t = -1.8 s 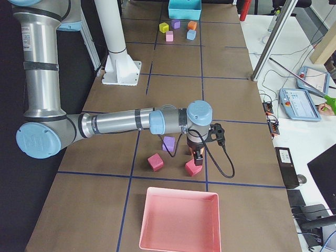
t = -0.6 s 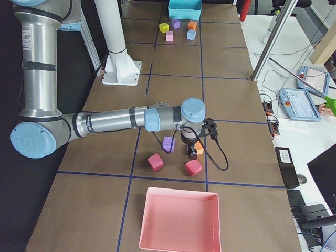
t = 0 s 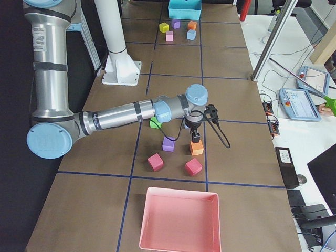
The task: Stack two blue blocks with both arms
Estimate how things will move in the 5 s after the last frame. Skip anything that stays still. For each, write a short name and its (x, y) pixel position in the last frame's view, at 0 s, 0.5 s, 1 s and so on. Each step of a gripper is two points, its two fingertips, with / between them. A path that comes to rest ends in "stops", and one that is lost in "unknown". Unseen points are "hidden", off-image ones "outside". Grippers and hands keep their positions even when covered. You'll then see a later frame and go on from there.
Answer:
light blue block: (189, 122) (189, 122) (189, 122) (190, 117) (192, 108) (193, 95) (190, 73) (188, 73) stops
robot's right gripper: (189, 118)/(193, 131) (187, 112)/(191, 124) (185, 113)/(189, 125) (185, 117)/(189, 128) (188, 116)/(190, 123) (192, 90)/(193, 96) (189, 70)/(188, 76) (186, 71)/(185, 76) stops

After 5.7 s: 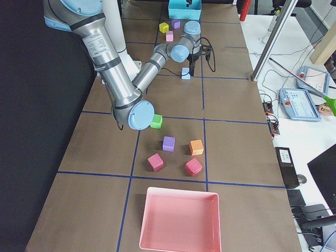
light blue block: hidden hidden (191, 35) (191, 35) (191, 35) (191, 35) (190, 43) (188, 50) hidden hidden hidden
robot's left gripper: (190, 3)/(187, 6) (193, 20)/(188, 24) (193, 27)/(189, 31) (193, 29)/(189, 33) (193, 32)/(189, 36) (194, 34)/(191, 37) (195, 39)/(194, 42) (190, 54)/(190, 58) (190, 59)/(190, 63) (188, 64)/(188, 68) (189, 65)/(189, 70)
robot's right gripper: (193, 64)/(192, 75) (194, 82)/(194, 94) (194, 86)/(194, 98) (194, 86)/(194, 98) (193, 88)/(193, 99) (193, 88)/(193, 100) (194, 88)/(194, 100) (192, 91)/(192, 103) (188, 91)/(188, 104) stops

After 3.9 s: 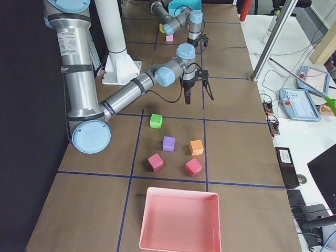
robot's left gripper: (191, 59)/(191, 62) (188, 63)/(188, 67) (189, 65)/(189, 69) (189, 66)/(189, 70) (189, 66)/(189, 70) (189, 65)/(189, 70) (189, 65)/(189, 70) (188, 65)/(189, 70) (188, 63)/(189, 70) (187, 60)/(187, 67) (187, 41)/(187, 47)

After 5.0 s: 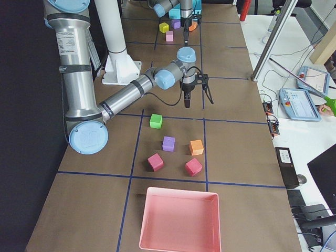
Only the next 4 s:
robot's left gripper: (187, 39)/(187, 45) (190, 17)/(187, 21) outside/(187, 2) outside outside outside outside outside outside
robot's right gripper: (188, 95)/(188, 107) (192, 102)/(193, 116) (187, 123)/(189, 139) (182, 132)/(185, 149) (181, 135)/(183, 152) (180, 141)/(182, 158) (180, 143)/(182, 161) (180, 144)/(182, 162) (182, 147)/(184, 165)

